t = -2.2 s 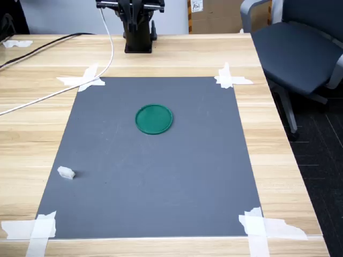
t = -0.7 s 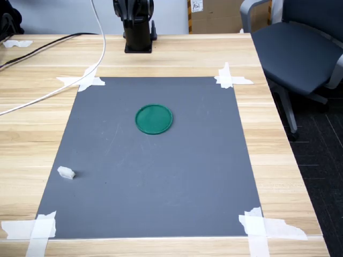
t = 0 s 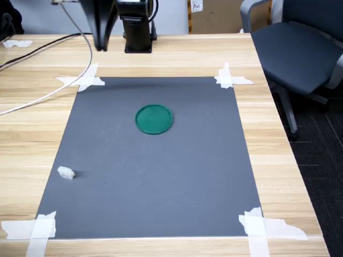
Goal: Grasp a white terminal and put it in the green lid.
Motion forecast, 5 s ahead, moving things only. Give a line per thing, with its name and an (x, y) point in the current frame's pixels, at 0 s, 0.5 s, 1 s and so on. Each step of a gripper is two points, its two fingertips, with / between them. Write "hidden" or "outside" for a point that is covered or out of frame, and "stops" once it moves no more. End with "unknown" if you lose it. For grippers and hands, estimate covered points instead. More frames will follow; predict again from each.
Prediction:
gripper: (103, 52)/(103, 52) (91, 83)/(91, 83) (75, 114)/(73, 115) (75, 122)/(49, 130) (75, 128)/(45, 133) (72, 139)/(35, 145) (73, 147)/(39, 161) (79, 155)/(47, 169) (79, 157)/(47, 172) (82, 161)/(51, 175) (83, 163)/(54, 177)

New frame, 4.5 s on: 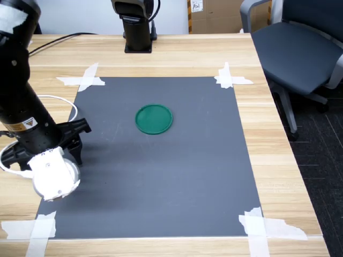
white terminal block: hidden hidden hidden hidden (95, 109) (127, 98) (151, 92) (151, 99) (149, 106) (145, 108) (144, 108)
gripper: (82, 161)/(51, 175) (83, 163)/(54, 177) (72, 170)/(66, 172) (59, 162)/(53, 164) (79, 119)/(73, 122) (134, 94)/(130, 97) (147, 93)/(144, 96) (147, 100)/(144, 104) (148, 101)/(142, 108) (153, 102)/(137, 116) (148, 80)/(137, 82)

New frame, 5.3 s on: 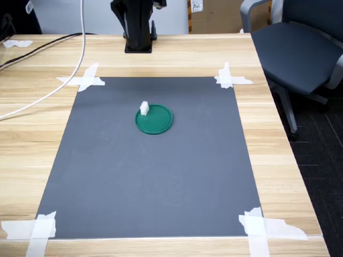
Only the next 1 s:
gripper: (138, 48)/(137, 48) (113, 20)/(113, 20) (124, 41)/(124, 41)

